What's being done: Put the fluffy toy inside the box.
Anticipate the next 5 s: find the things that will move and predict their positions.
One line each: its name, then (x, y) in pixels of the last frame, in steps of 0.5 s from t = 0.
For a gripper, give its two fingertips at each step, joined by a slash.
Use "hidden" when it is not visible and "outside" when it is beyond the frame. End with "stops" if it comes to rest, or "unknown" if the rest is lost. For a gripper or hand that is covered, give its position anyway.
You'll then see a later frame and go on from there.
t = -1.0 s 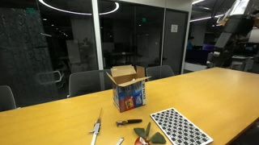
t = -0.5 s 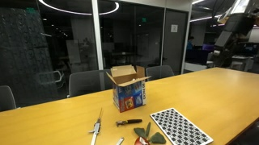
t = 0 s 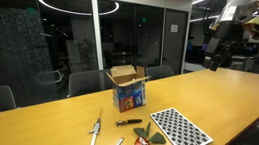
red plush radish with green leaves: (147, 138) (147, 138) (147, 138) (147, 138) (147, 138) (147, 138) (147, 130) (147, 122) (150, 94) (150, 53) (135, 54)
gripper: (213, 71)/(206, 68) (189, 90)/(173, 88) (168, 113)/(147, 109) (164, 134)/(143, 129) outside/(134, 140) outside outside (145, 139)/(142, 139) (150, 102)/(146, 102) (150, 59)/(147, 59) (136, 53)/(134, 53)

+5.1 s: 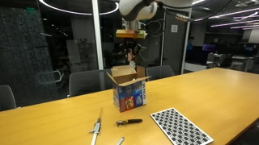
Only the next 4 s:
red plush radish with green leaves: (131, 56) (127, 76) (125, 77) (120, 79) stops
gripper: (132, 59)/(129, 59) (128, 82)/(125, 82) (132, 83)/(125, 83) (134, 65)/(122, 65) (146, 37)/(132, 39) (162, 18)/(146, 22) (163, 24)/(149, 27) (175, 47)/(163, 52) (183, 61)/(170, 65)

